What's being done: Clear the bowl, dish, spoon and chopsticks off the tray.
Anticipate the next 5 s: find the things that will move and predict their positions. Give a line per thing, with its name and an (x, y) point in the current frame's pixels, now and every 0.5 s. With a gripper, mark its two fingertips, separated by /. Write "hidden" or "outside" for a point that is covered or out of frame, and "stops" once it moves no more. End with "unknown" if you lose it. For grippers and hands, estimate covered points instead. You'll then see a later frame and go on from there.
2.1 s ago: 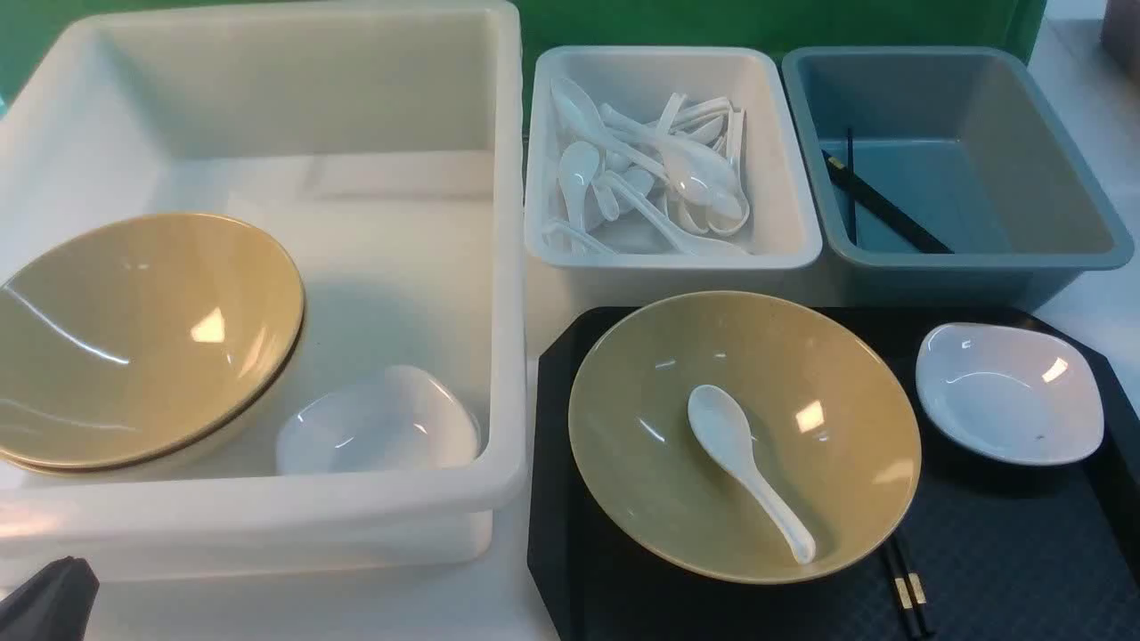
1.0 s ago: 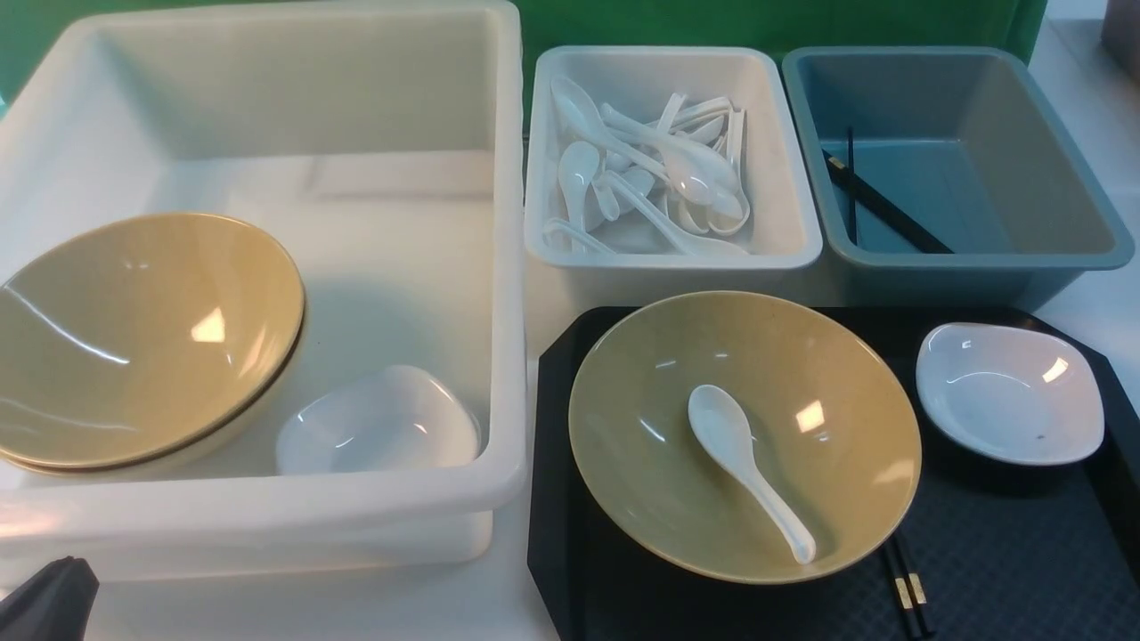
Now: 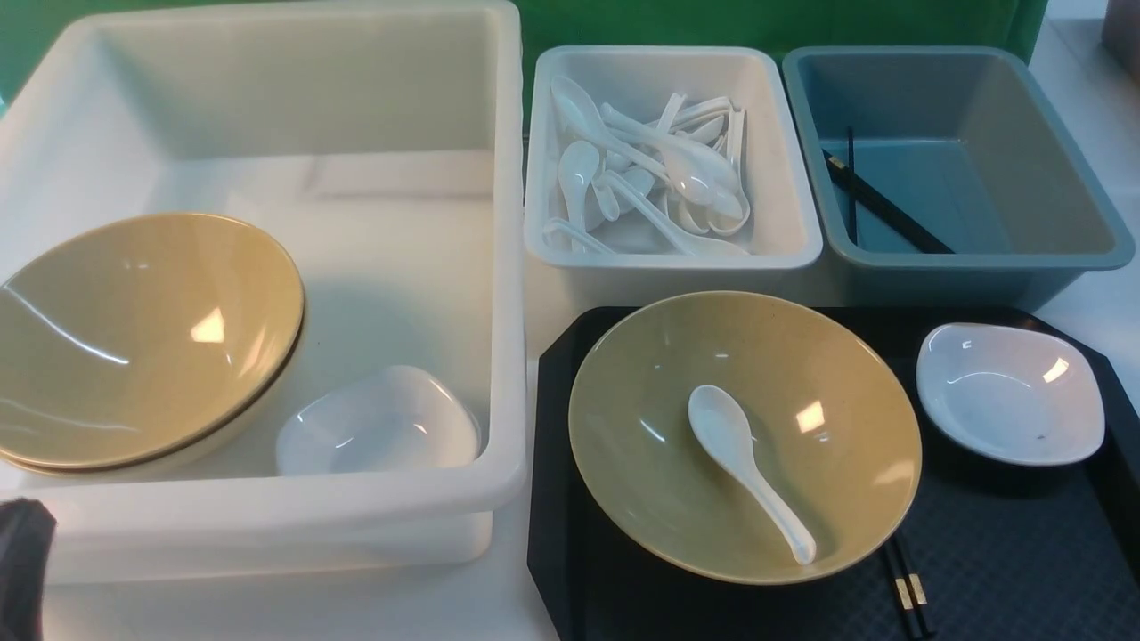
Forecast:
white soup spoon: (748, 467) (748, 467) (748, 467) (748, 467) (748, 467) (748, 467) (745, 469) (731, 472) (718, 448) (711, 313) (714, 88)
robot's left gripper: (43, 533)/(44, 533) outside outside (141, 179)/(142, 179) (615, 343)/(616, 344) (746, 408)/(754, 412) (713, 437)/(776, 467) (718, 463)/(764, 483) (731, 452)/(738, 456) (771, 305)/(776, 308) (744, 20)/(750, 22)
robot's right gripper: outside outside outside outside (1086, 507)/(1091, 504) (1076, 508)/(1083, 505) (1070, 504)/(1079, 501) (1068, 504)/(1079, 500) (1068, 501)/(1080, 497) stops

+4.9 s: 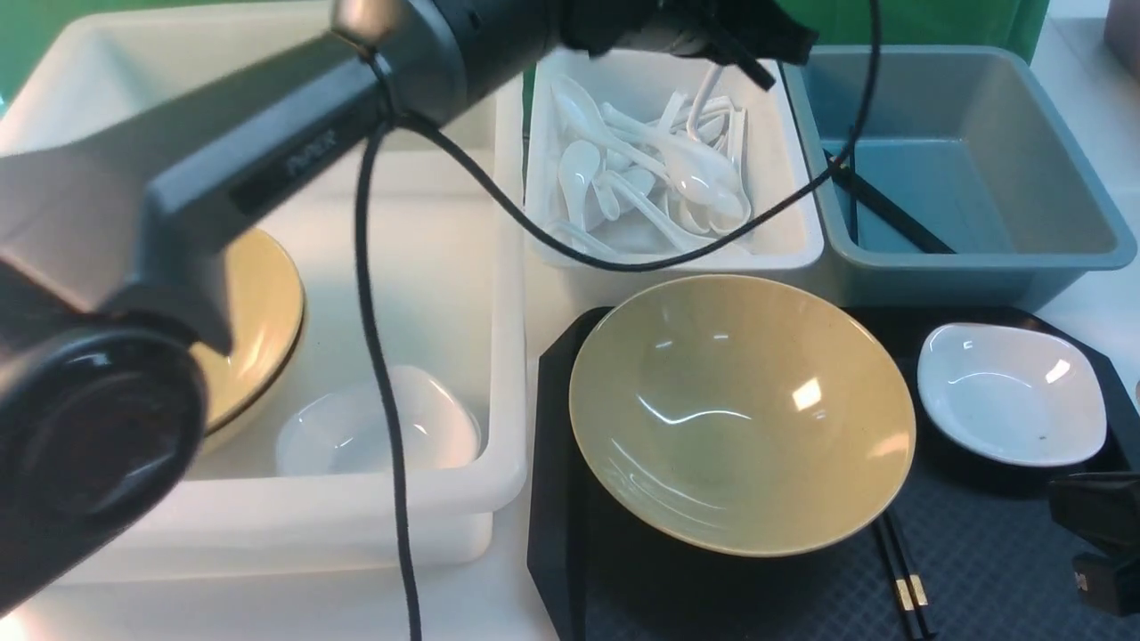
white soup spoon: (712, 75) (721, 142) (729, 210) stops
large tan bowl: (743, 415) (743, 415) (743, 415) (743, 415) (743, 415) (751, 421) (771, 436) (805, 470) (778, 410) (393, 215) (196, 164)
robot's left gripper: (753, 23)/(759, 25) (722, 80)/(750, 93) (629, 19)/(675, 41) (591, 297)/(645, 328) (593, 312)/(648, 345) (612, 359)/(658, 382) (632, 371)/(670, 395) (684, 394)/(688, 397) (675, 305)/(676, 305) outside (63, 239)/(65, 239)
robot's right gripper: (1060, 498)/(1072, 495) (1058, 498)/(1071, 494) (1057, 498)/(1072, 494) (1057, 497)/(1072, 493) (1056, 499)/(1072, 494) (1055, 497)/(1072, 492) (1054, 498)/(1073, 492) (1053, 508)/(1075, 502) (1068, 496)/(1091, 488) (1082, 485)/(1106, 476) (1082, 476)/(1108, 467)

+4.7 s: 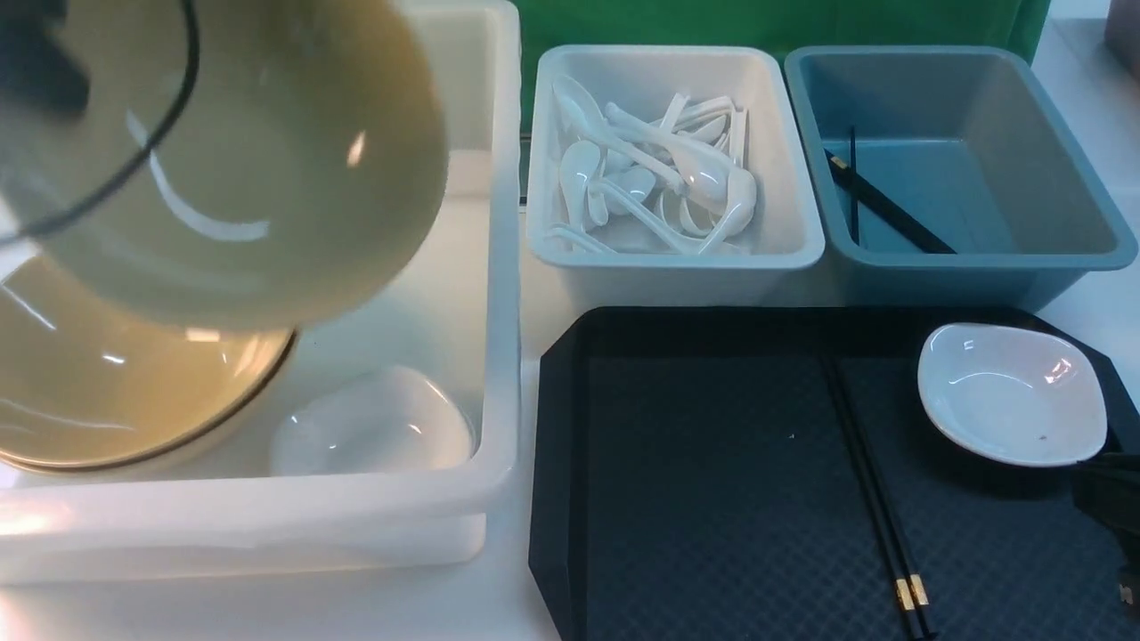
large tan bowl: (214, 125) (181, 198) (145, 264) (109, 319) (128, 326) stops
black chopsticks with gold bands: (878, 500) (878, 500) (878, 500) (878, 500) (878, 500) (878, 500) (877, 500) (871, 497) (865, 494) (913, 275) (959, 51)
robot's left gripper: (74, 88)/(76, 88) (55, 245)/(56, 245) outside outside outside (146, 191)/(146, 191) (307, 466)/(307, 466) (250, 506)/(250, 506) (221, 465)/(222, 466) (197, 433)/(197, 434) (194, 427)/(194, 427)
robot's right gripper: (1082, 484)/(1107, 475) (1082, 474)/(1108, 464) (1082, 474)/(1108, 464) (1081, 468)/(1109, 459) (1081, 467)/(1109, 458) (1077, 484)/(1107, 474) (942, 507)/(982, 486) (853, 497)/(902, 475) (862, 503)/(876, 494) (858, 373)/(873, 360) (936, 31)/(955, 28)

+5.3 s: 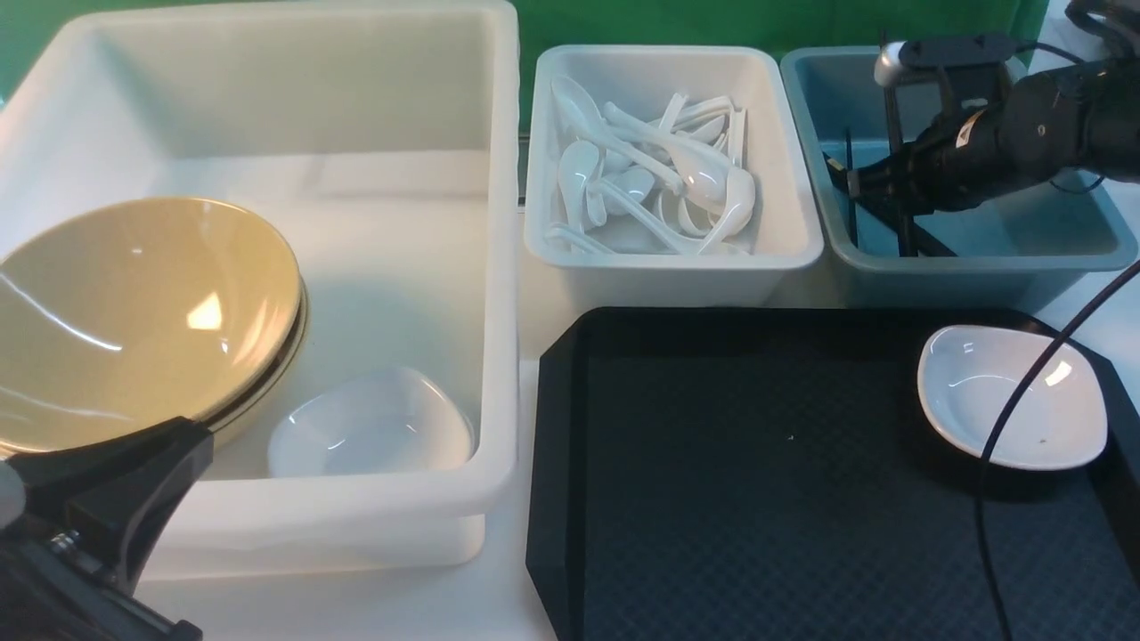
black chopsticks with gold bands: (898, 174) (939, 207) (955, 210) stops
small white dish: (1010, 397) (1010, 397) (998, 402) (924, 433) (921, 433) (920, 432) (896, 370) (633, 263) (398, 308) (384, 396) (389, 414)
robot's left gripper: (198, 437)/(199, 437) (197, 431)/(198, 431) (195, 424)/(196, 425) (204, 433)/(205, 433) (204, 433)/(205, 434) (199, 434)/(200, 434) (167, 565)/(168, 566) (127, 542)/(128, 542) (123, 530)/(123, 530) stops
robot's right gripper: (890, 193)/(906, 191) (945, 150)/(1000, 137) (999, 397)/(1003, 396) (855, 426)/(860, 425) (933, 397)/(978, 393) (945, 423)/(997, 421) (962, 390)/(977, 389) (726, 128)/(734, 123) (400, 265)/(406, 258) (401, 341)/(410, 327) (384, 277)/(421, 224)

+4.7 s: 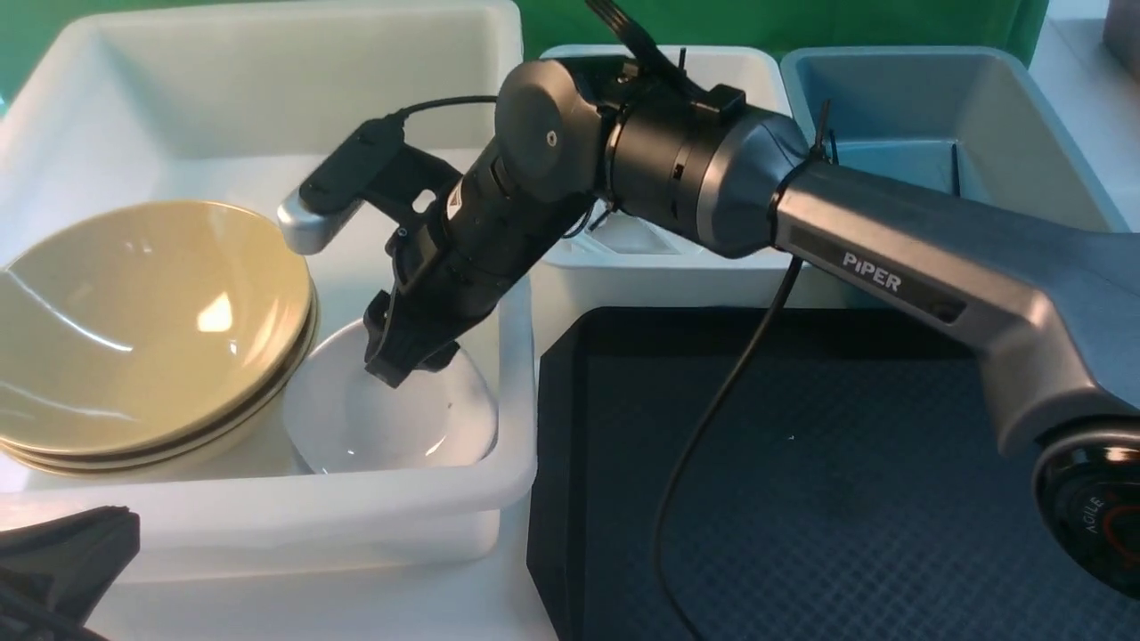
small white dish: (390, 402) (387, 423) stops
robot's left gripper: (123, 530)/(123, 530) (124, 530)/(124, 530) (122, 530)/(123, 530) (122, 530)/(123, 530) (122, 530)/(123, 530) (123, 530)/(123, 530) (123, 530)/(123, 530) (124, 530)/(124, 530) (124, 530)/(125, 530) (119, 542)/(119, 542) outside
robot's right gripper: (382, 360)/(414, 320) (434, 132)/(468, 85) outside (1109, 173)/(1117, 169) outside outside outside outside stops

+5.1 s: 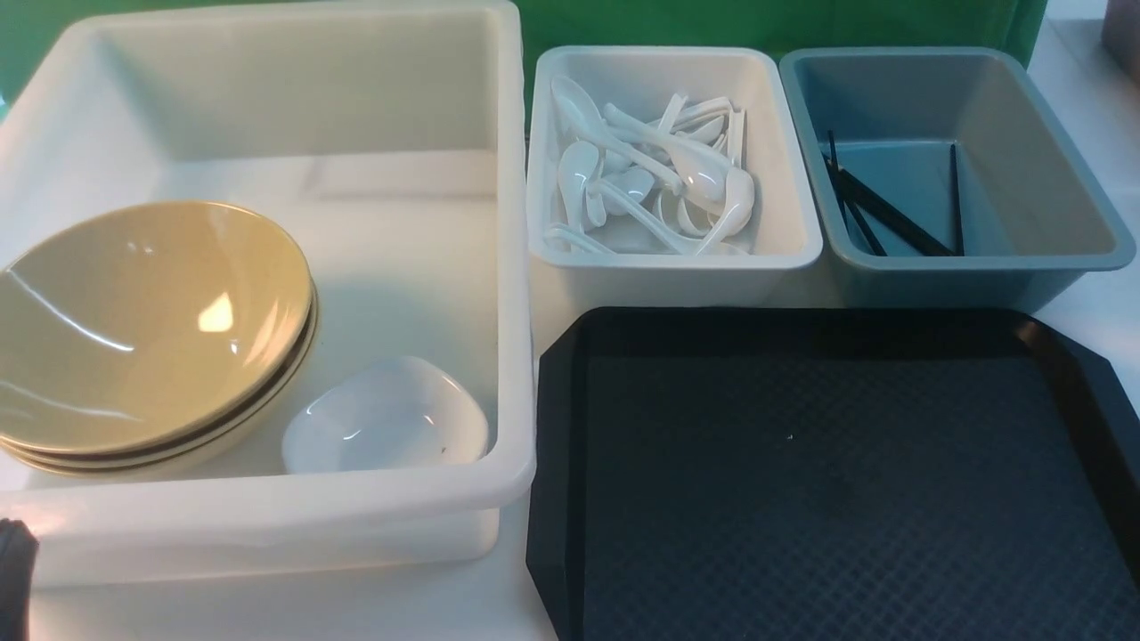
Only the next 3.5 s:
robot's left gripper: (5, 534)/(6, 534) (80, 577)/(80, 577) stops

